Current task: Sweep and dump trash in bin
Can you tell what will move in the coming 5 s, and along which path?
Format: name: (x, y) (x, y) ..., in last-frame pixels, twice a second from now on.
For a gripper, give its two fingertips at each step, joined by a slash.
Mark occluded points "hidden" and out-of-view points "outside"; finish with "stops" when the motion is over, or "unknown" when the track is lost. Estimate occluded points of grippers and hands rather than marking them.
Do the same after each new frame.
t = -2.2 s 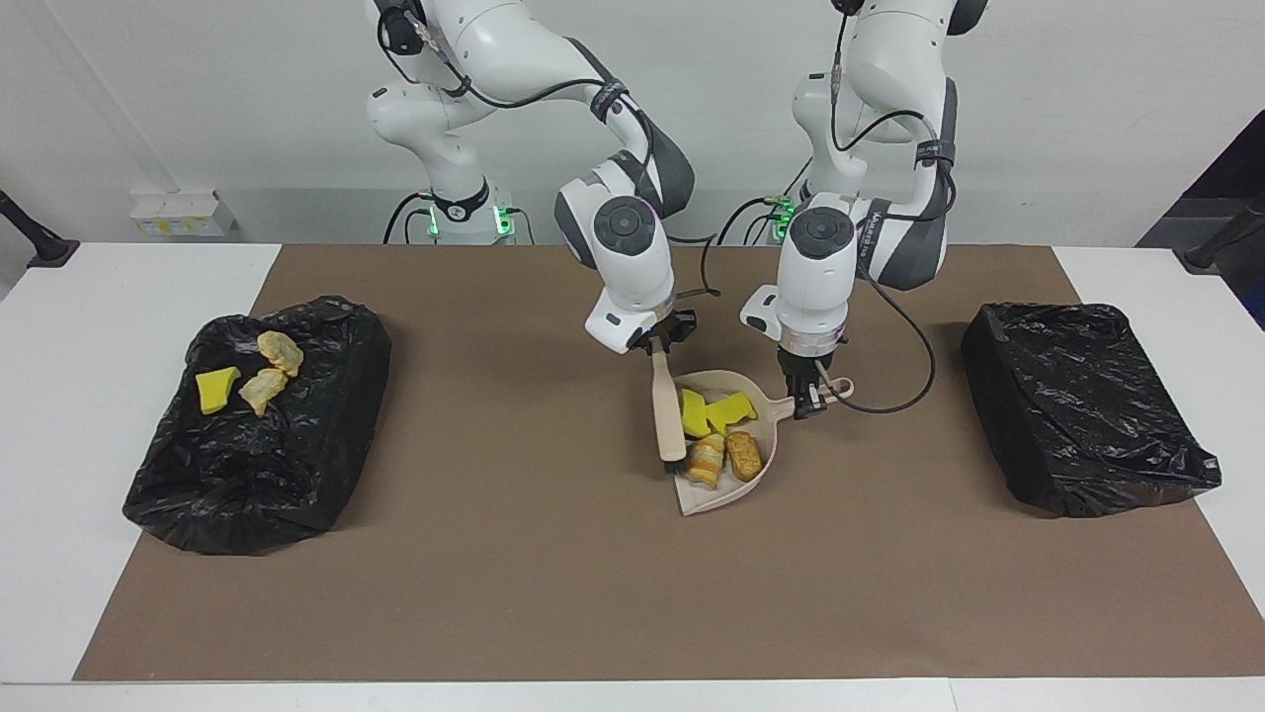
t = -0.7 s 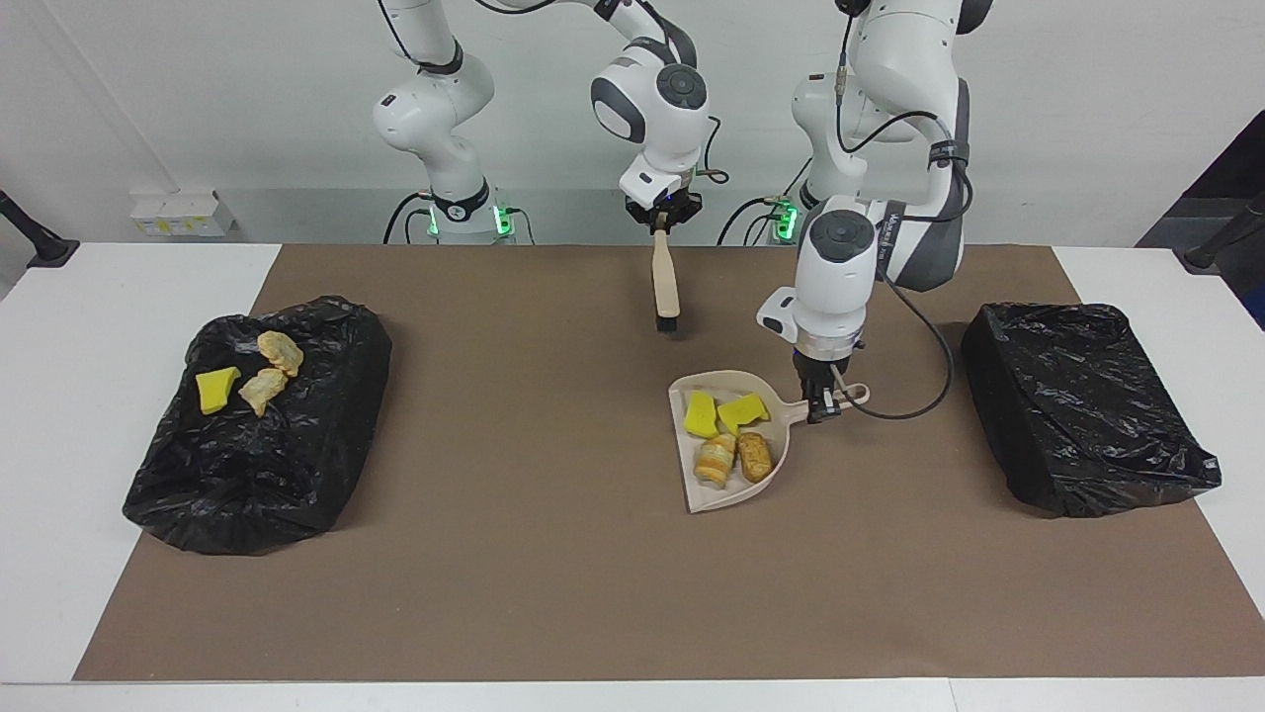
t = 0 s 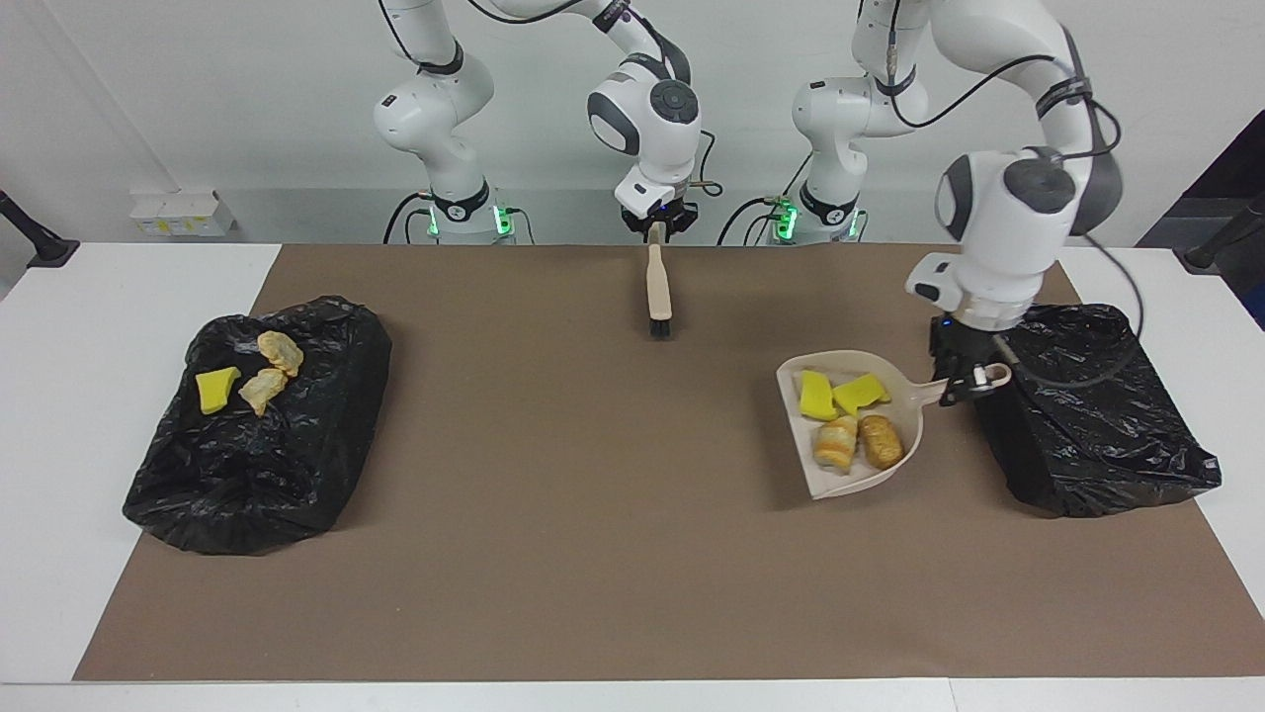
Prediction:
beige dustpan: (864, 417) (1001, 374) (1120, 350) (1186, 342) (1192, 348) (1196, 344) (1216, 325) (1232, 307) (1223, 305) (1117, 351) (988, 399)
yellow sponge piece: (816, 396) (949, 352) (1066, 339) (1131, 337) (1129, 349) (1092, 358) (1098, 356) (1102, 354) (1106, 356) hidden hidden
yellow sponge piece: (860, 394) (991, 344) (1103, 320) (1168, 313) (1167, 323) (1136, 342) (1148, 345) (1144, 376) (1139, 385) stops
pale croissant piece: (836, 443) (988, 399) (1122, 376) (1196, 368) (1176, 387) (1080, 423) (1086, 422) (1087, 421) (1087, 421) hidden hidden
brown bread roll: (880, 441) (1034, 390) (1165, 358) (1235, 346) (1217, 365) (1121, 411) (1119, 410) (1119, 409) (1119, 409) hidden hidden
left gripper: (646, 241)/(666, 241) (603, 247)/(660, 247) (499, 245)/(568, 245) (355, 247)/(433, 249) (279, 237)/(360, 249) (268, 237)/(349, 247) (280, 239)/(358, 247) stops
right gripper: (949, 382)/(957, 401) (1086, 315)/(1099, 335) (1188, 277)/(1204, 294) (1247, 263)/(1263, 279) (1243, 273)/(1262, 285) (1231, 271)/(1254, 281) (1244, 255)/(1261, 265) outside outside outside (1014, 313)/(1039, 318)

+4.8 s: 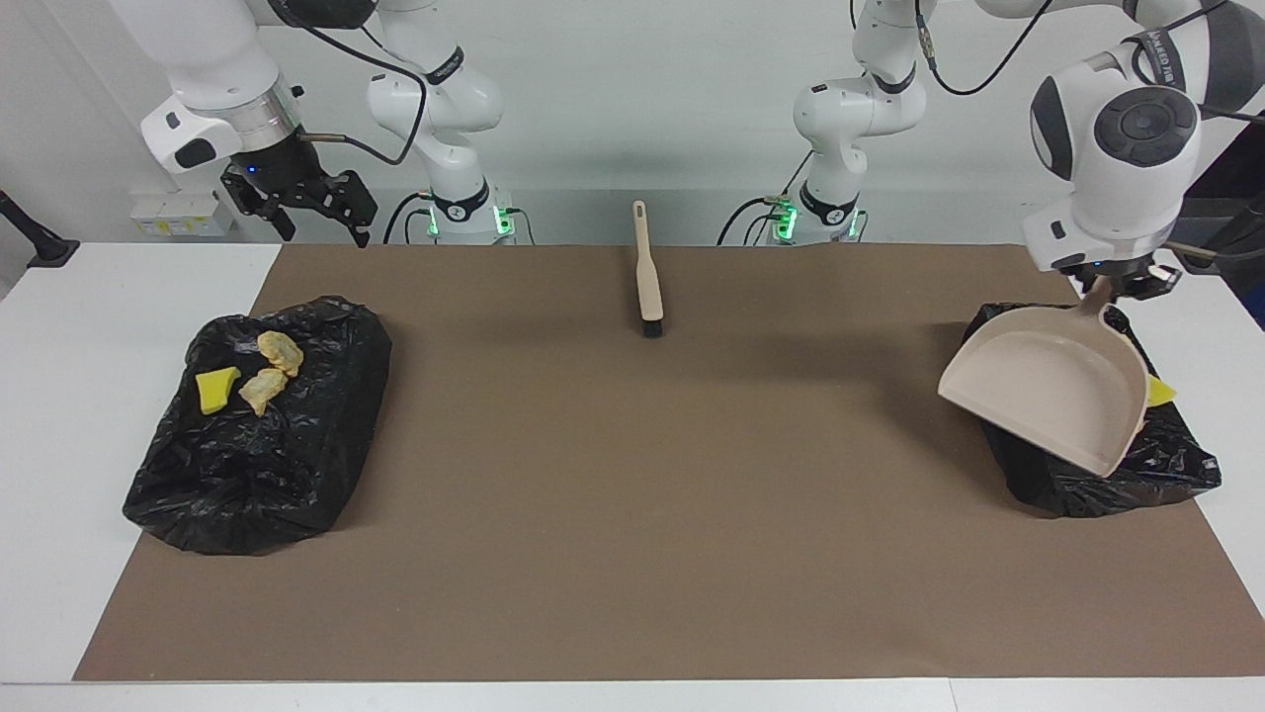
beige dustpan: (1052, 380) (922, 420) (813, 456) (737, 486) (689, 491) (664, 483) stops
right gripper: (1089, 295)/(1113, 301) (935, 332)/(961, 336) (807, 369)/(832, 371) (717, 402)/(741, 402) (669, 413)/(694, 413) (649, 414)/(676, 414) (649, 415)/(685, 416) (690, 407)/(758, 411) (811, 354)/(890, 358) (933, 300)/(1021, 306) (978, 263)/(1066, 269)

